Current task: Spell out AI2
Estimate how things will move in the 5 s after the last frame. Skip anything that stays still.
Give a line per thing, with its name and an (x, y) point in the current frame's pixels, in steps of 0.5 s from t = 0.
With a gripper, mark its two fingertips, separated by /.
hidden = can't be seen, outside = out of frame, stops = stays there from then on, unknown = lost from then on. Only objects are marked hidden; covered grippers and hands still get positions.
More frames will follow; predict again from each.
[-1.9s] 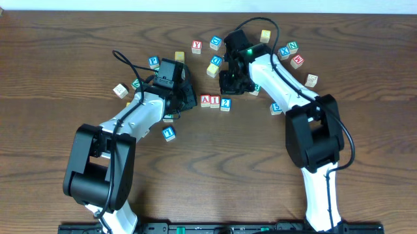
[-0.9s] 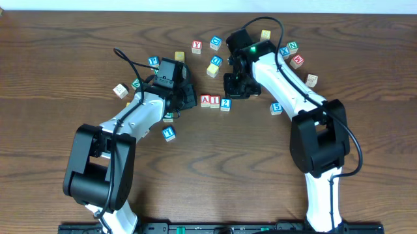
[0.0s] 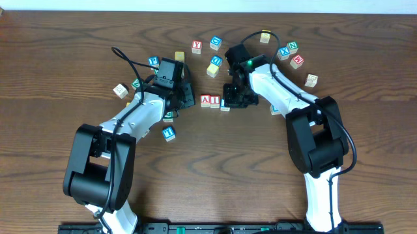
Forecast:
red letter A block: (205, 101) (203, 100) (201, 100) (200, 100) (197, 99) (196, 99) (196, 99) (197, 99) stops
red letter I block: (215, 101) (212, 102) (210, 103) (209, 102) (206, 101) (205, 101) (205, 101) (205, 101) (205, 101) stops
blue number 2 block: (225, 105) (223, 105) (220, 106) (219, 106) (214, 106) (214, 105) (214, 105) (214, 105) (214, 105) (215, 105) (218, 105)
robot's left gripper: (187, 98)/(188, 97) (187, 98)/(188, 98) (187, 98)/(188, 98) (187, 98)/(188, 98) (187, 99)/(188, 98) (187, 98)/(188, 98) (188, 89)/(189, 89) (187, 91)/(188, 91) (189, 96)/(190, 96) (190, 101)/(191, 101) (193, 103)/(194, 103)
robot's right gripper: (233, 105)/(233, 105) (230, 100)/(230, 100) (229, 102)/(229, 102) (227, 110)/(227, 110) (222, 107)/(222, 107) (225, 103)/(225, 103) (234, 98)/(234, 98) (235, 98)/(235, 98) (235, 99)/(235, 99) (235, 100)/(235, 100) (232, 101)/(232, 101)

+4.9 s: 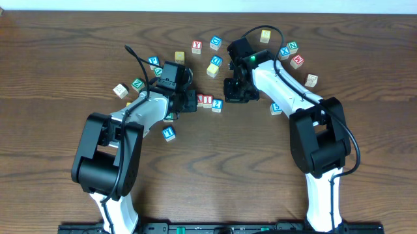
robot's right gripper: (233, 100)/(233, 100) (230, 99)/(230, 99) (219, 109)/(219, 109) (222, 113)/(222, 113) (225, 113)/(225, 113) (224, 108)/(224, 108) (221, 109)/(221, 109) (235, 93)/(235, 93) (230, 98)/(230, 98) (227, 100)/(227, 100) (227, 101)/(227, 101)

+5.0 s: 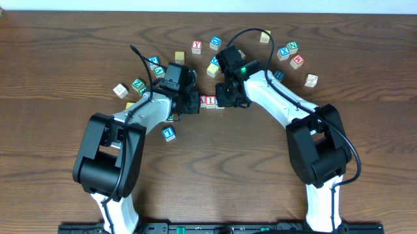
robot's left gripper: (195, 104)/(195, 104) (194, 103)/(195, 104) (193, 103)/(194, 104) (188, 103)/(190, 103) (185, 97)/(189, 97) (185, 85)/(191, 86) (189, 83)/(190, 83) (197, 83)/(198, 83) (197, 88)/(198, 88) stops
robot's right gripper: (227, 101)/(227, 101) (226, 101)/(227, 101) (227, 101)/(228, 101) (229, 100)/(230, 100) (232, 99)/(233, 99) (233, 96)/(239, 96) stops

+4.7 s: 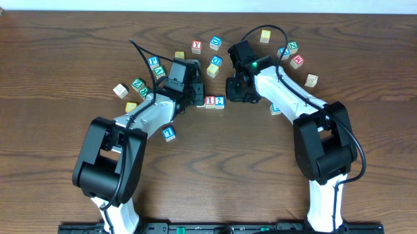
robot's left gripper: (198, 91)/(199, 91) (199, 89)/(199, 89) (198, 90)/(199, 90) (198, 92)/(199, 92) (198, 93)/(199, 93) (198, 91)/(199, 91) (178, 88)/(179, 88) (176, 94)/(177, 94) (178, 95)/(179, 95) (182, 95)/(183, 95) (186, 98)/(187, 97)
robot's right gripper: (234, 96)/(239, 96) (234, 96)/(239, 96) (234, 96)/(239, 96) (234, 96)/(239, 96) (234, 96)/(239, 96) (234, 96)/(239, 96) (233, 96)/(238, 96) (228, 96)/(233, 96) (225, 98)/(230, 98) (227, 96)/(231, 96) (228, 96)/(232, 96)

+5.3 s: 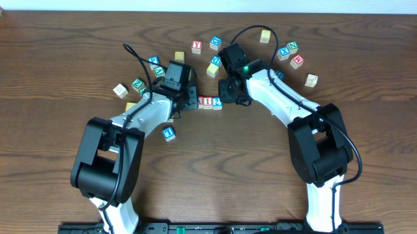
robot's left gripper: (189, 98)/(190, 98) (191, 99)/(192, 98) (191, 99)/(192, 99) (192, 99)/(193, 99) (193, 98)/(194, 98) (193, 99)/(194, 99) (186, 100)/(187, 100) (138, 81)/(160, 77) (124, 89)/(158, 84) stops
robot's right gripper: (228, 96)/(232, 96) (229, 98)/(233, 98) (227, 103)/(232, 103) (225, 103)/(230, 103) (225, 103)/(230, 103) (227, 103)/(229, 103) (235, 100)/(236, 100) (268, 73)/(271, 74) (284, 77)/(320, 79) (300, 102)/(341, 103) (312, 89)/(356, 93)

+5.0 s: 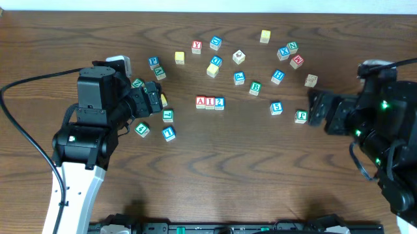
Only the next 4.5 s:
robot's left gripper: (124, 91)/(158, 86) (124, 91)/(158, 86) (124, 91)/(158, 86) (124, 91)/(158, 86) (124, 91)/(158, 86) (116, 97)/(152, 93) (97, 120)/(134, 117) (101, 137)/(136, 134) stops
robot's right gripper: (312, 89)/(356, 93) (309, 102)/(347, 101) (293, 133)/(326, 129) stops

